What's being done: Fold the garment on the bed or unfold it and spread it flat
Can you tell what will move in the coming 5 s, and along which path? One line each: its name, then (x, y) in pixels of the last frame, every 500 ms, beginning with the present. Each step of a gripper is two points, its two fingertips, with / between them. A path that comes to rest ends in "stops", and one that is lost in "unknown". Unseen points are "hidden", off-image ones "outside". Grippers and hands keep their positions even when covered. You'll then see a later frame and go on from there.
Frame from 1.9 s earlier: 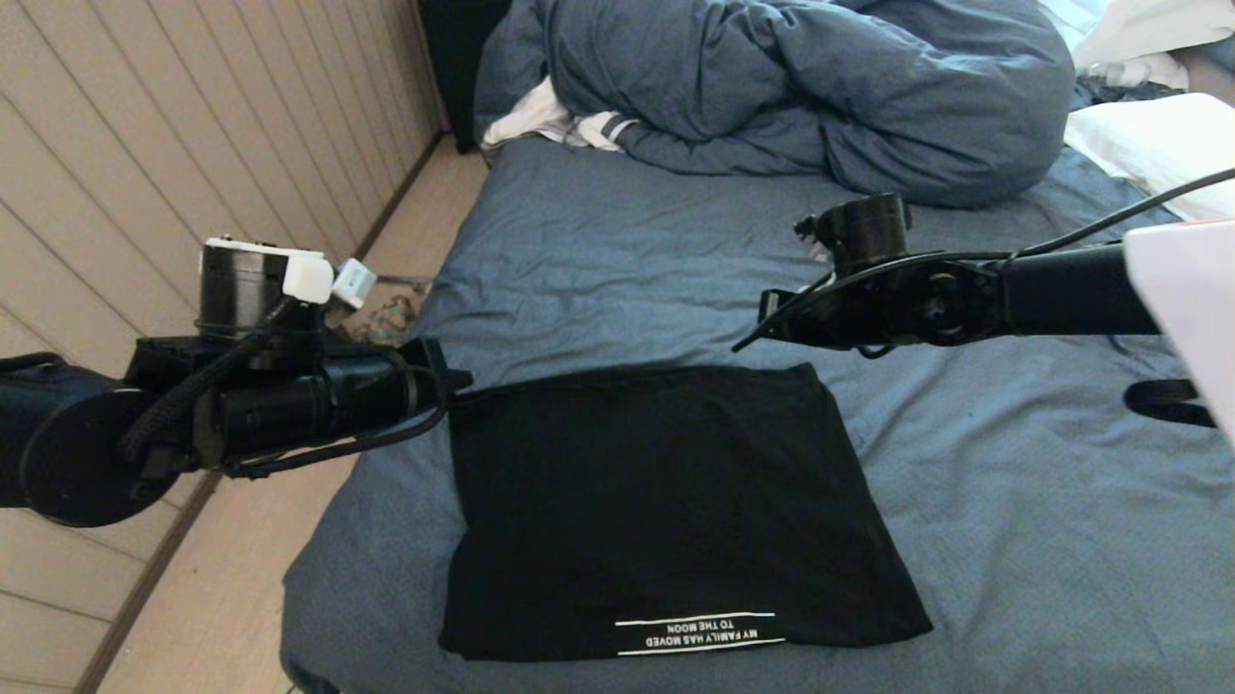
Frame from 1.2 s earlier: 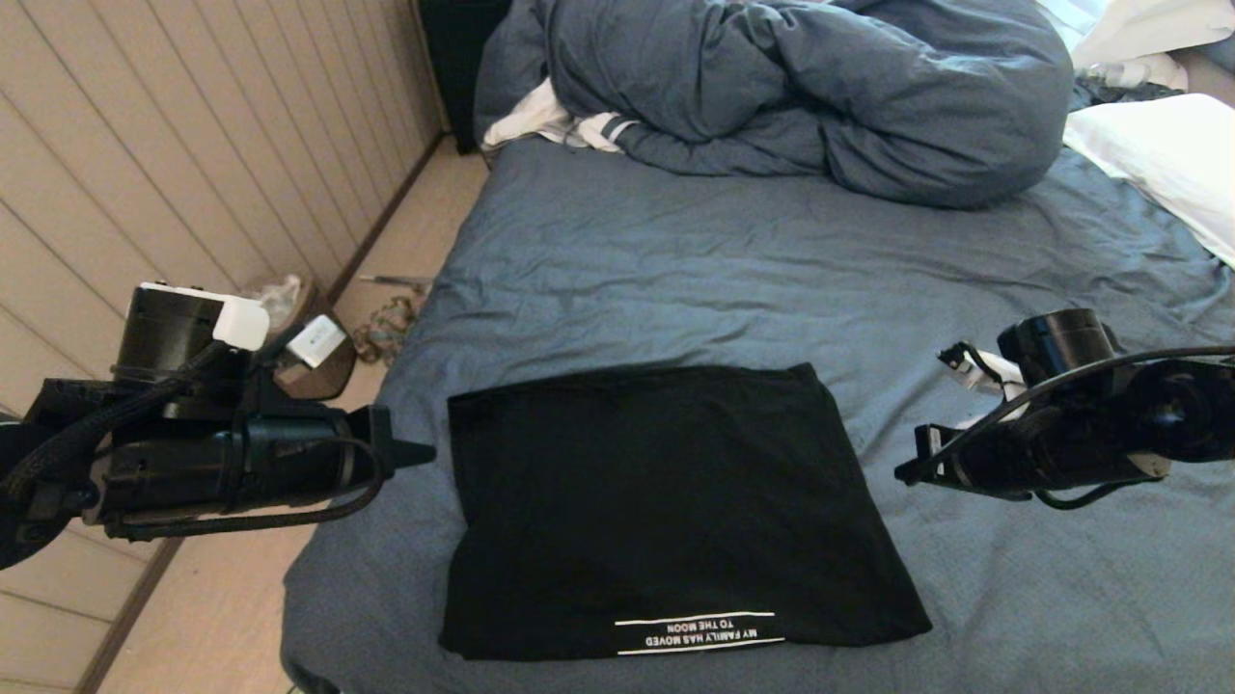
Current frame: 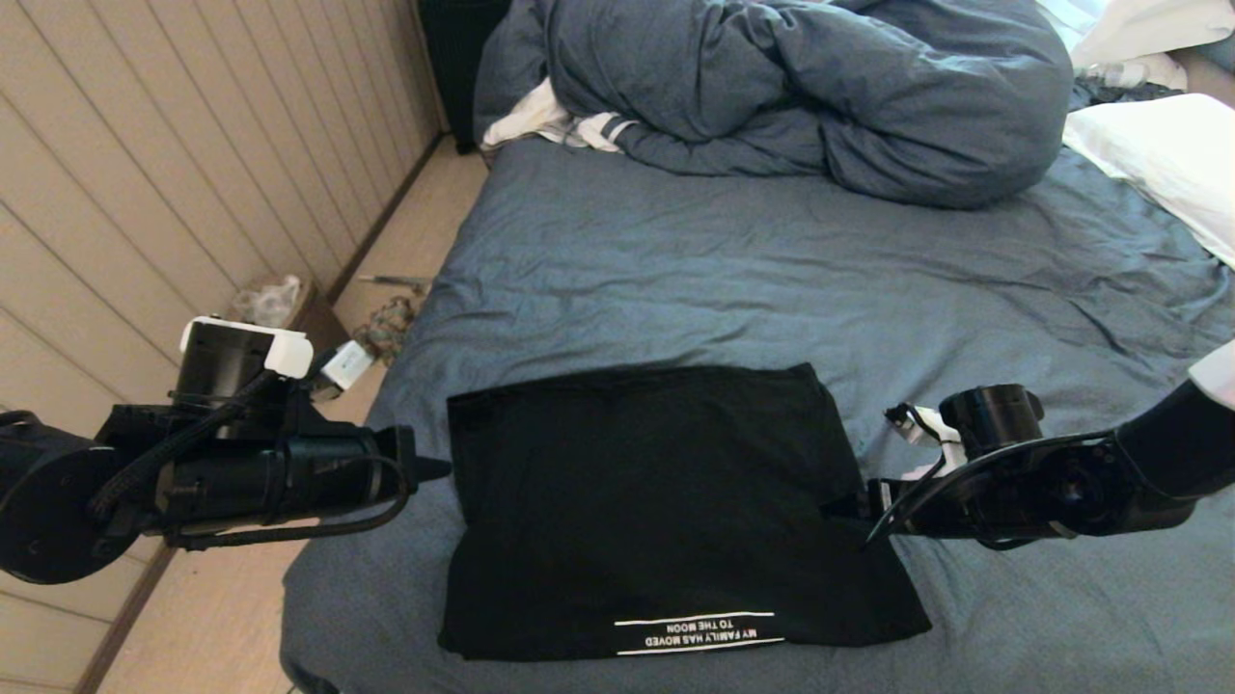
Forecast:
black printed T-shirt: (668, 513) (668, 513) (668, 513) (679, 515) (733, 519) (793, 524) (782, 524) (753, 528) (723, 532) (704, 534) (702, 534)
robot's right gripper: (817, 516)/(875, 519) (784, 508)/(846, 513) (807, 513)/(823, 515) (859, 505)/(863, 506) (922, 502)/(926, 503) (989, 507)/(994, 508) (974, 473)/(978, 474) (838, 450)/(842, 450) (726, 450)/(731, 449) (665, 467)/(670, 465) (661, 477)/(665, 475)

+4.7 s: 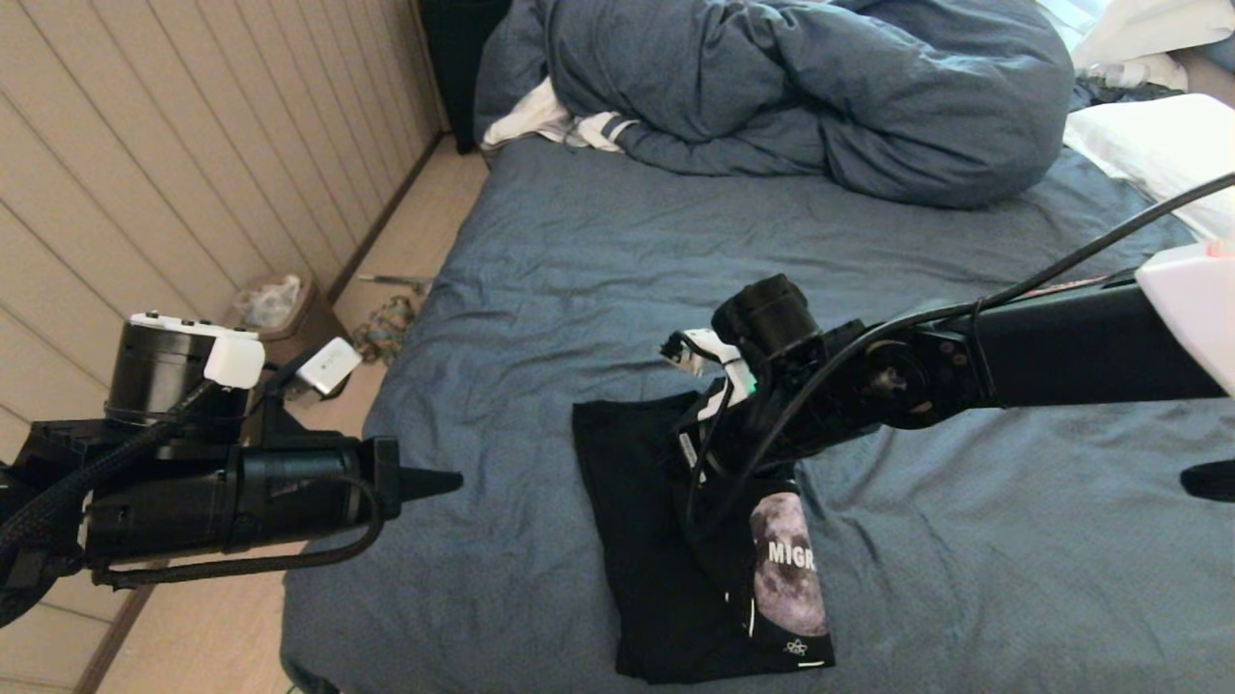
robot's right gripper: (661, 471)/(665, 469) (662, 485)/(666, 483) (641, 497)/(645, 494) (615, 517)/(653, 488) (634, 488)/(680, 460) (728, 500)/(730, 499) (725, 491)/(727, 490) (723, 476)/(725, 475) (694, 519)/(696, 518) (663, 581)/(665, 580) (618, 635)/(620, 633)

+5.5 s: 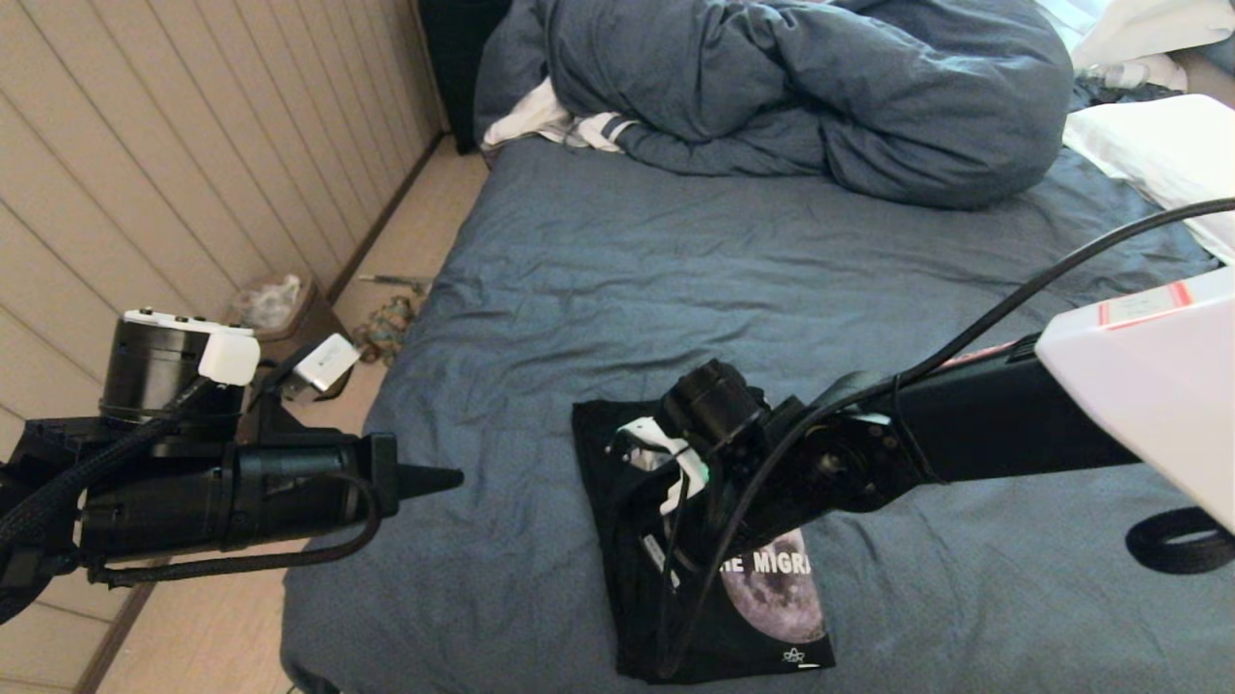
robot's right gripper: (637, 571)/(639, 569) (654, 556)/(656, 555) (641, 606)/(642, 604) (609, 634)/(611, 632) (645, 531)/(647, 529) (716, 446)/(718, 445) (735, 458)/(737, 457) (727, 444)/(729, 443) (688, 435)/(690, 434) (606, 430)/(608, 429) (559, 401)/(561, 400)

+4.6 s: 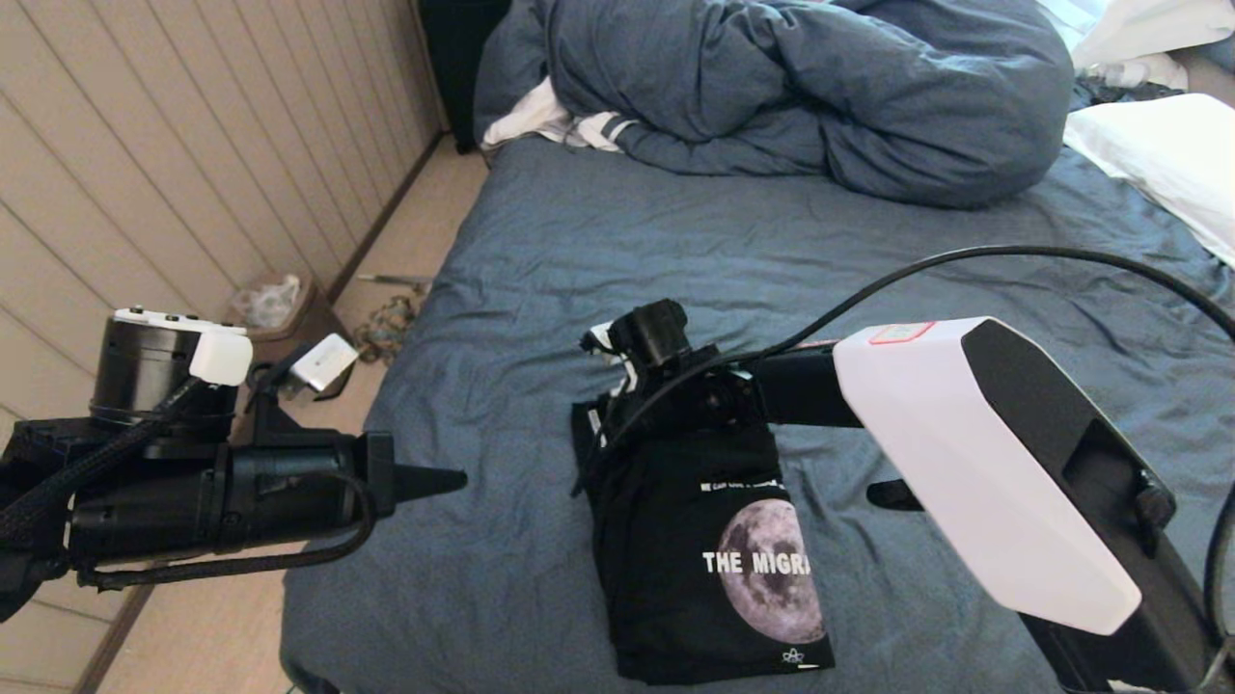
robot's left gripper: (459, 479)/(461, 479) (464, 475)/(465, 475) (484, 439)/(485, 438) (575, 422)/(588, 419) (598, 419)/(650, 423) (615, 436)/(680, 444) (640, 441)/(661, 444) (615, 424)/(617, 424) (594, 425)/(596, 425) (589, 432)/(604, 433) (564, 419)/(617, 421)
robot's right gripper: (593, 424)/(595, 423) (563, 387)/(565, 387) (705, 364)/(707, 364) (796, 355)/(798, 355) (811, 335)/(813, 335) (809, 339)/(812, 339) (807, 343)/(809, 343) stops

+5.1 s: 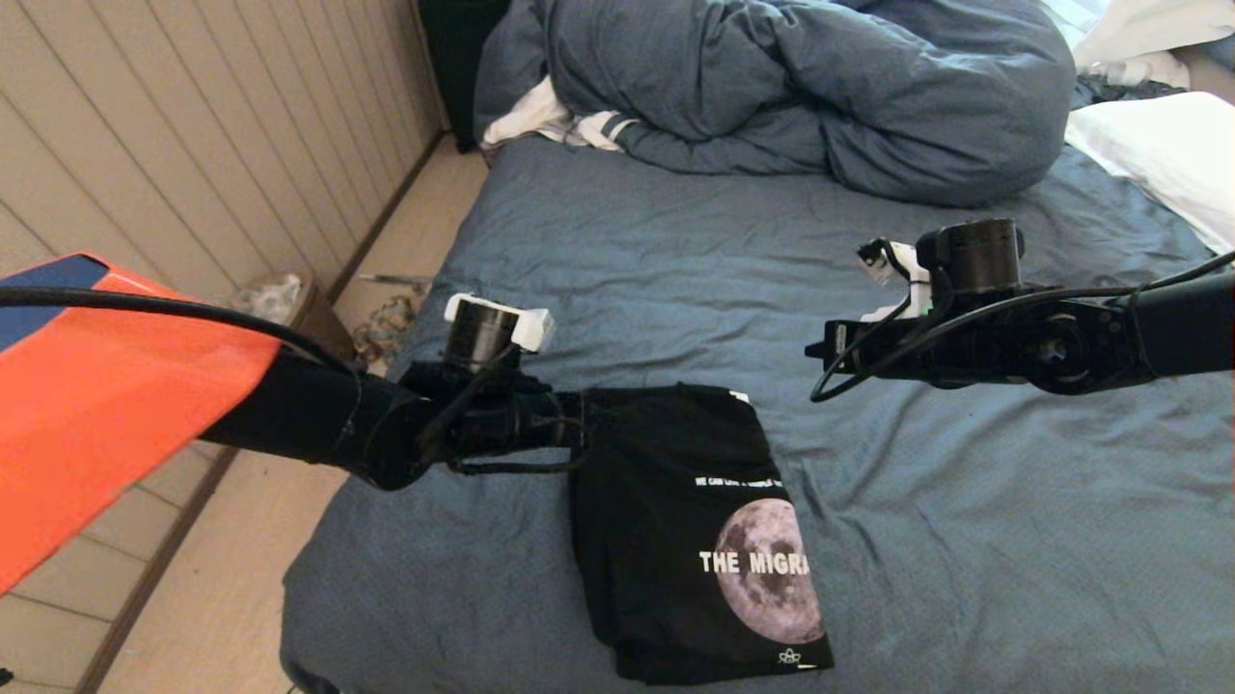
robot's left gripper: (558, 414)/(613, 416) (517, 405)/(519, 405) (348, 416)/(350, 416) outside/(0, 615) outside outside outside outside outside outside outside
robot's right gripper: (804, 350)/(806, 350) (821, 363)/(823, 363) (913, 397)/(915, 397) (1164, 579)/(1167, 578) outside outside outside outside outside stops

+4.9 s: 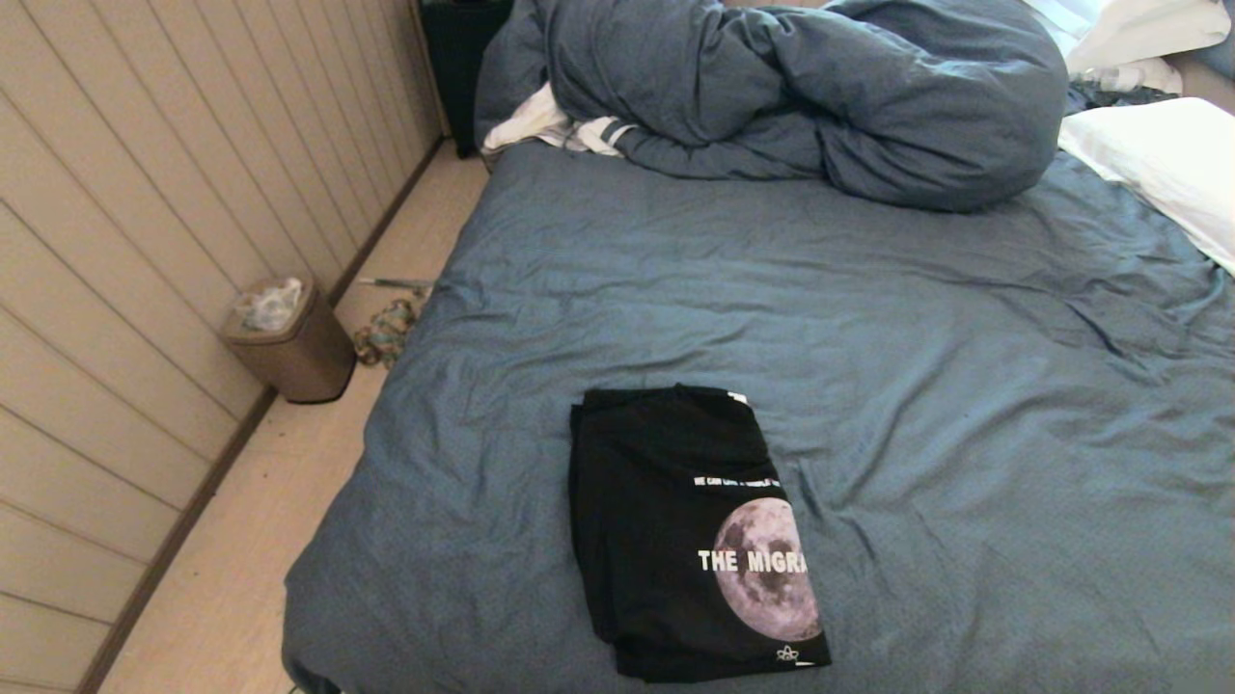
robot's left gripper: outside outside outside outside outside outside outside outside outside outside (189, 439)/(190, 439)
robot's right gripper: outside outside outside outside outside outside outside outside (1137, 462)/(1141, 462) (982, 420)/(985, 420) (814, 397)/(817, 397)

